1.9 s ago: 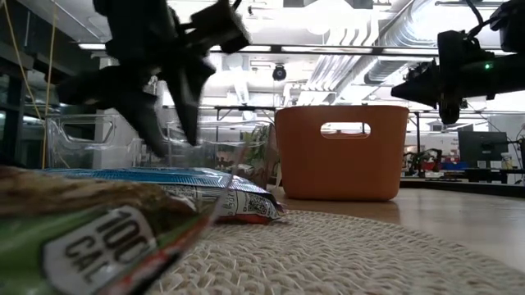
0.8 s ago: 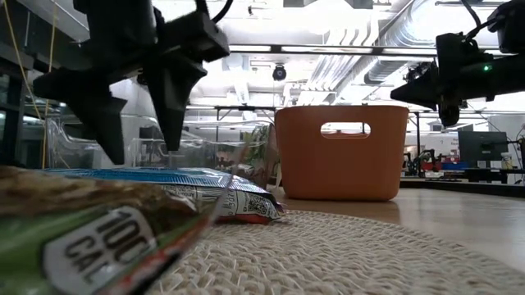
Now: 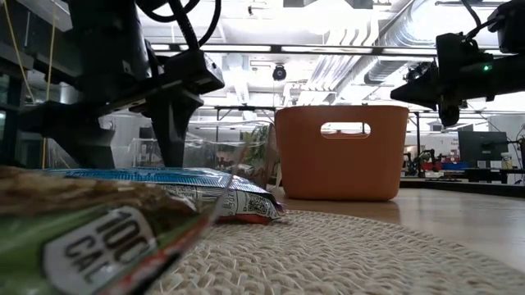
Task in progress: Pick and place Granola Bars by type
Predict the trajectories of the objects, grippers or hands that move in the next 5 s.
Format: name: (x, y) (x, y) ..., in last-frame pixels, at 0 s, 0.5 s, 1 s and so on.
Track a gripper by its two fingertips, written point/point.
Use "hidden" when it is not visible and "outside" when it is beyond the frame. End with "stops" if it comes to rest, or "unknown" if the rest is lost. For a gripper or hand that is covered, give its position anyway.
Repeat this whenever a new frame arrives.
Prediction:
robot's left gripper: (121, 188)/(178, 172) (122, 213)/(167, 203) (129, 207)/(173, 197) (131, 205)/(175, 194) (134, 204)/(161, 198) (142, 201)/(155, 198) (228, 124)/(239, 116) outside outside outside outside

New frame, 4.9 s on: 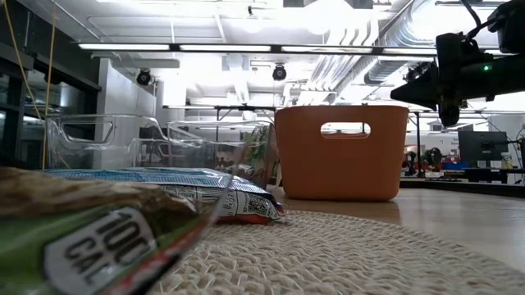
brown-ended granola bar: hidden (125, 2) (134, 77) (139, 122) hidden hidden hidden hidden hidden hidden hidden
robot's left gripper: outside (126, 10)/(131, 7) (140, 98)/(146, 96) (137, 140)/(144, 139) (140, 155)/(150, 153) (145, 136)/(164, 127) (179, 15)/outside outside outside outside outside

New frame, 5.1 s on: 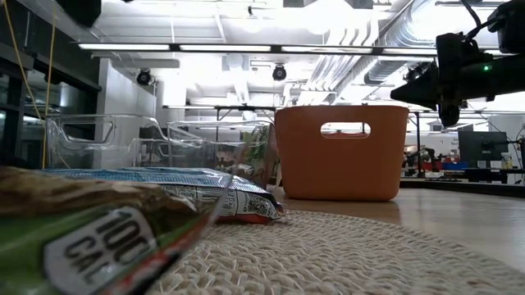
green granola bar with 100 CAL label: (82, 229) (82, 229) (82, 229) (82, 229) (82, 229) (81, 230) (78, 230) (82, 230) (91, 229) (96, 228) (115, 118)
robot's left gripper: (114, 12)/outside outside outside (169, 85)/outside (168, 150)/outside (113, 174)/outside (107, 204)/outside (116, 204)/outside (123, 202)/outside (122, 185)/outside (60, 163)/(4, 170)

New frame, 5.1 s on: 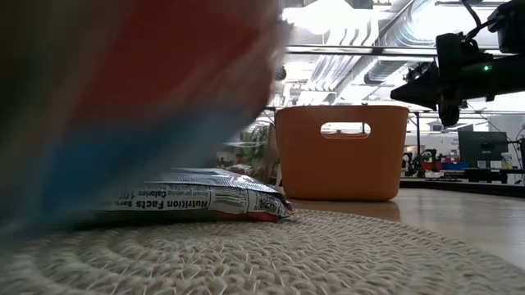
green granola bar with 100 CAL label: (119, 90) hidden hidden hidden hidden (165, 27) (146, 104) (136, 118) (126, 132) hidden hidden
robot's left gripper: (95, 116)/(48, 118) outside outside outside outside (166, 40)/(170, 41) (153, 117)/(157, 117) (144, 149)/(148, 149) (129, 159)/(137, 159) (148, 134)/(163, 131) (209, 10)/outside

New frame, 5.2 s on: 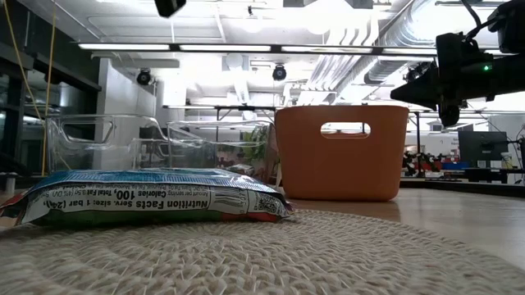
blue granola bar with nutrition label: (151, 197) (151, 197) (151, 197) (151, 197) (151, 197) (151, 197) (153, 197) (154, 197) (155, 200) (176, 148) hidden
robot's left gripper: outside outside outside (193, 25)/outside (170, 112)/(168, 93) (159, 131)/(156, 115) (155, 147)/(150, 131) (152, 186)/(144, 181) (148, 213)/(139, 218) (145, 200)/(138, 200) outside

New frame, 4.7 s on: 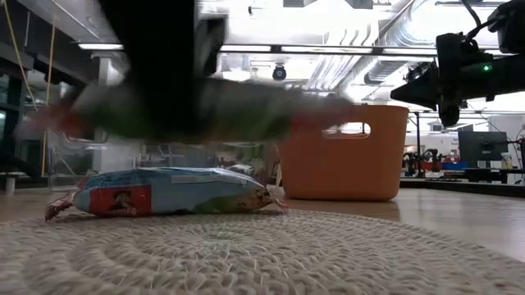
blue granola bar with nutrition label: (189, 112) hidden hidden hidden hidden (154, 37) (147, 85) (140, 133) (134, 171) stops
robot's left gripper: (204, 123)/(201, 111) outside outside outside outside (143, 54)/(150, 55) (134, 136)/(141, 136) (123, 156)/(132, 156) (126, 155)/(143, 153) (177, 91)/(190, 81) outside

